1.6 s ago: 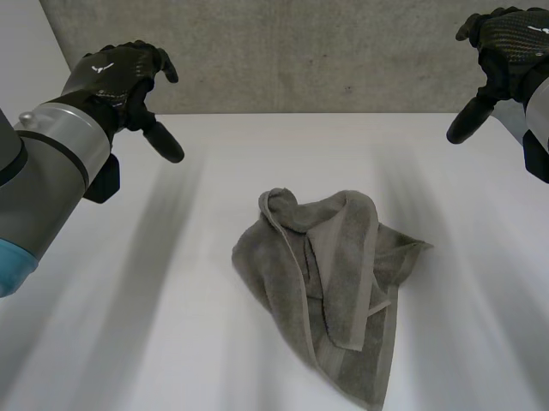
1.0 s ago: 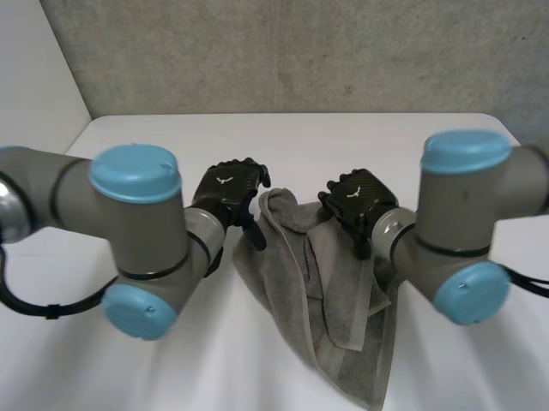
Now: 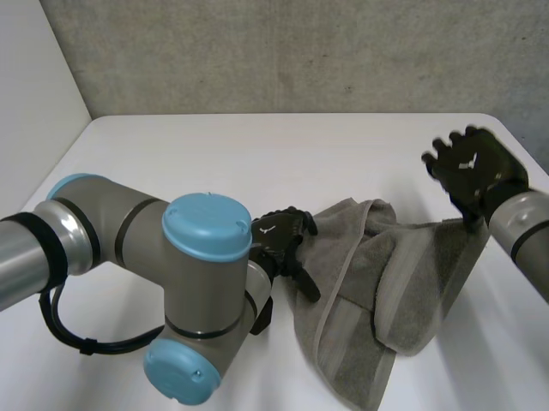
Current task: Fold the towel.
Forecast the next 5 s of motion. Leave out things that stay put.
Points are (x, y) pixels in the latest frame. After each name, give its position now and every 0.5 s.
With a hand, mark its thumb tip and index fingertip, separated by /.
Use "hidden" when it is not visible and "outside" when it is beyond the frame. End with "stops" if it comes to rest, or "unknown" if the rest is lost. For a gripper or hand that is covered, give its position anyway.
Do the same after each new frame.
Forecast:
gray towel: (376, 286) (375, 282) (368, 259) (321, 161) (295, 184) (285, 223) (285, 223) (285, 223) (287, 222) stops
left robot hand: (315, 298)/(314, 233) (313, 298)/(315, 251) (303, 261)/(308, 232) (246, 111)/(256, 89) (221, 194)/(235, 175) (214, 272)/(229, 248) (209, 273)/(224, 249) (200, 260)/(216, 236) (202, 247)/(223, 216) (205, 235)/(229, 195) (212, 247)/(244, 209)
right robot hand: (472, 228)/(427, 159) (420, 215)/(390, 174) (380, 181)/(364, 162) (398, 108)/(376, 80) (391, 199)/(355, 166) (403, 245)/(362, 204) (381, 238)/(343, 195) (364, 252)/(342, 231) (389, 259)/(368, 239) (415, 266)/(393, 246) (431, 270)/(408, 252)

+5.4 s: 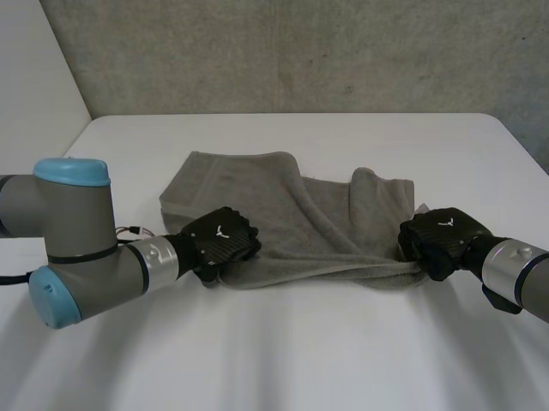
gray towel: (290, 222) (290, 222) (289, 221) (280, 214) (236, 185) (257, 259) stops
left robot hand: (212, 279)/(253, 253) (190, 269)/(226, 242) (194, 269)/(227, 246) (184, 239)/(212, 219) (120, 86)/(135, 70) (163, 204)/(178, 187) (127, 202)/(137, 186) (130, 208)/(141, 192) (132, 211)/(144, 196) (134, 214)/(145, 198) (137, 214)/(148, 198)
right robot hand: (431, 273)/(407, 254) (431, 275)/(407, 256) (433, 273)/(409, 254) (444, 246)/(421, 229) (492, 116)/(473, 112) (359, 289)/(325, 222) (354, 371)/(316, 319) (352, 366)/(317, 318) (354, 361)/(320, 315) (356, 359)/(322, 313) (363, 359)/(327, 313)

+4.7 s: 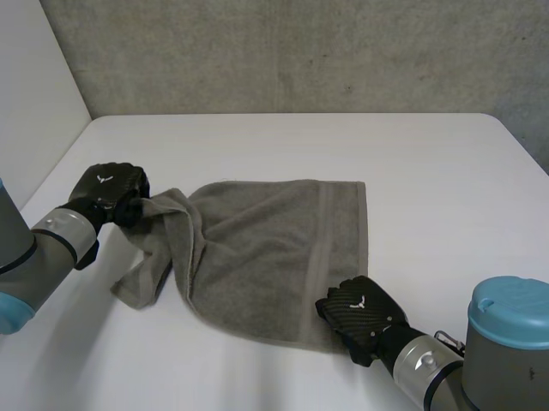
gray towel: (254, 258) (255, 258) (256, 259) (256, 259) (256, 260) (249, 240) (264, 219) (285, 101) (286, 129) (287, 202) (293, 206)
left robot hand: (135, 214)/(146, 199) (139, 214)/(150, 198) (142, 213)/(153, 197) (143, 214)/(155, 198) (145, 216)/(156, 200) (139, 197)/(149, 181) (144, 170)/(156, 155) outside (180, 206)/(191, 190) (183, 212)/(195, 196) (187, 220)/(199, 205)
right robot hand: (357, 360)/(323, 314) (367, 359)/(330, 312) (373, 356)/(335, 309) (372, 351)/(337, 308) (360, 352)/(327, 309) (381, 255)/(355, 220) (411, 167)/(394, 144) outside (411, 207)/(395, 182) (412, 237)/(393, 200) (415, 277)/(392, 224)

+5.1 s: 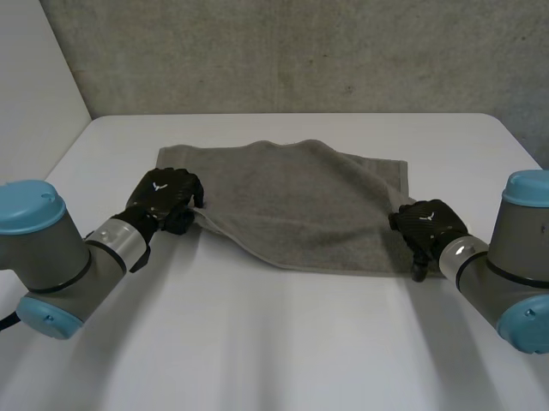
gray towel: (293, 206) (295, 206) (297, 206) (297, 206) (297, 206) (297, 206) (297, 205) (295, 192) (297, 157) (290, 114) (286, 155)
left robot hand: (187, 220)/(199, 205) (187, 220)/(199, 205) (187, 220)/(199, 205) (187, 219)/(199, 203) (188, 219)/(200, 204) (188, 219)/(200, 204) (188, 219)/(200, 204) (183, 202)/(195, 187) (118, 86)/(137, 65) (133, 17)/(148, 2) (154, 122)/(168, 103)
right robot hand: (418, 277)/(394, 225) (428, 271)/(405, 229) (432, 263)/(410, 229) (432, 274)/(408, 232) (443, 279)/(419, 238) (439, 277)/(420, 241) (443, 261)/(422, 235) (448, 224)/(429, 196) (506, 83)/(489, 58) (461, 14)/(449, 0) (442, 124)/(425, 102)

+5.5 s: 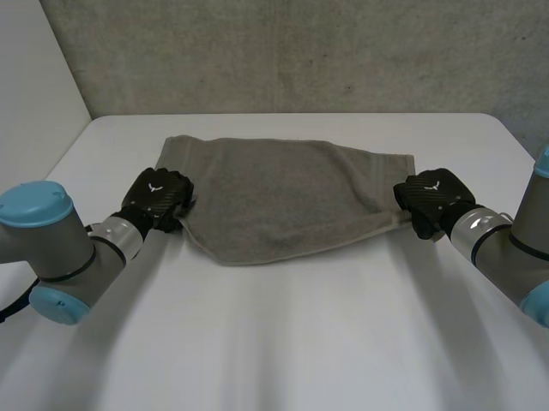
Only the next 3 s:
left robot hand: (174, 226)/(188, 204) (170, 230)/(187, 199) (176, 217)/(200, 181) (178, 193)/(205, 160) (176, 210)/(205, 179) (172, 222)/(202, 196) (168, 225)/(198, 203)
right robot hand: (422, 234)/(402, 205) (421, 242)/(401, 213) (420, 245)/(399, 216) (420, 247)/(398, 218) stops

